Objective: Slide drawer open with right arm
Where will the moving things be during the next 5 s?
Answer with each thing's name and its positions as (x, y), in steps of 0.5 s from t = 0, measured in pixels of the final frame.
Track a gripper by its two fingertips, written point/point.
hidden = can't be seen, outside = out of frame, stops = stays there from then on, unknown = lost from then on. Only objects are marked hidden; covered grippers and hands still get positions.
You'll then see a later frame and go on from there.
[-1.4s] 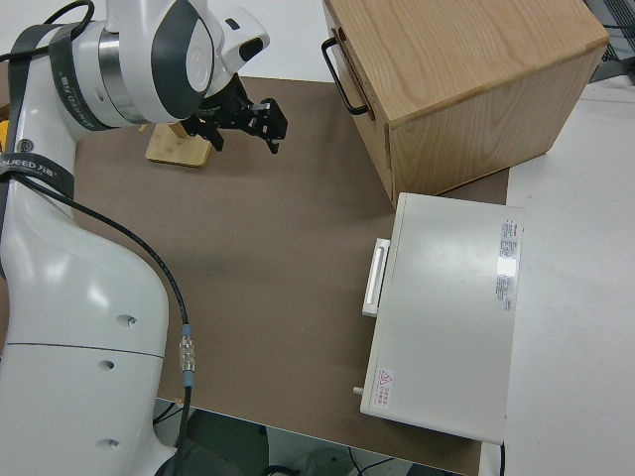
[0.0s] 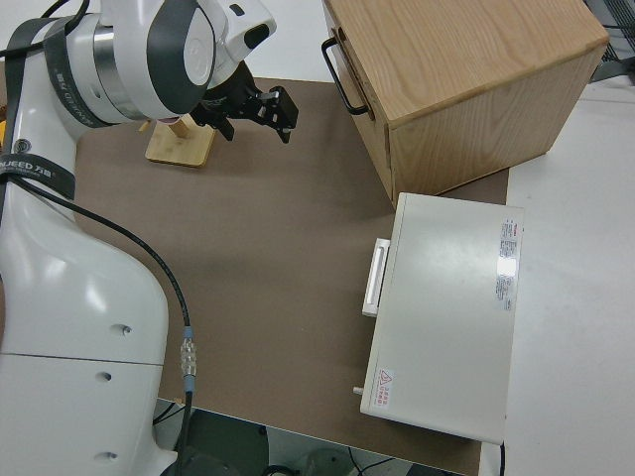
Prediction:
wooden drawer with black handle: (421, 57) (421, 57) (421, 57) (421, 57) (421, 57) (421, 57) (421, 57) (416, 58) (404, 64) (373, 76) (331, 93)
small green packet: hidden hidden hidden hidden hidden hidden hidden hidden hidden (342, 113) (298, 130)
robot's right gripper: (288, 139)/(236, 137) (291, 109)/(247, 125) (267, 73)/(242, 104) (271, 56)/(264, 92) (301, 56)/(304, 92) (330, 53)/(336, 89) (341, 51)/(348, 80) (349, 66)/(350, 73) (343, 67)/(344, 74) (296, 86)/(298, 92) (240, 107)/(242, 113)

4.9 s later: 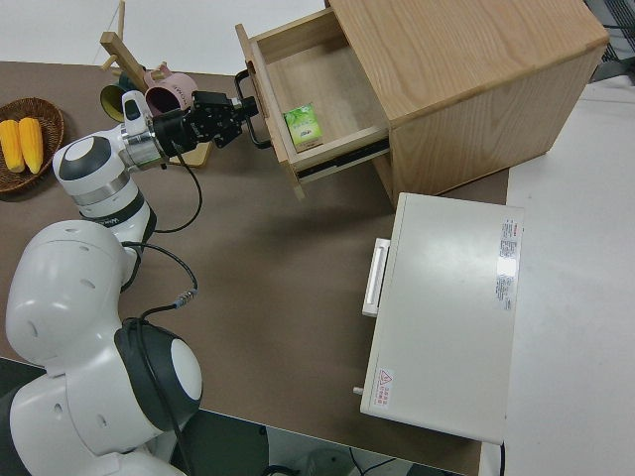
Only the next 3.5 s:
wooden drawer with black handle: (336, 90) (315, 99) (294, 108) stops
small green packet: (304, 128) (281, 137) (259, 147) stops
robot's right gripper: (256, 101)/(259, 107) (208, 120)/(211, 126) (207, 121)/(210, 127) (187, 109)/(202, 135) (184, 114)/(198, 142) (161, 125)/(160, 152) (169, 131)/(143, 151) (236, 130)/(187, 136)

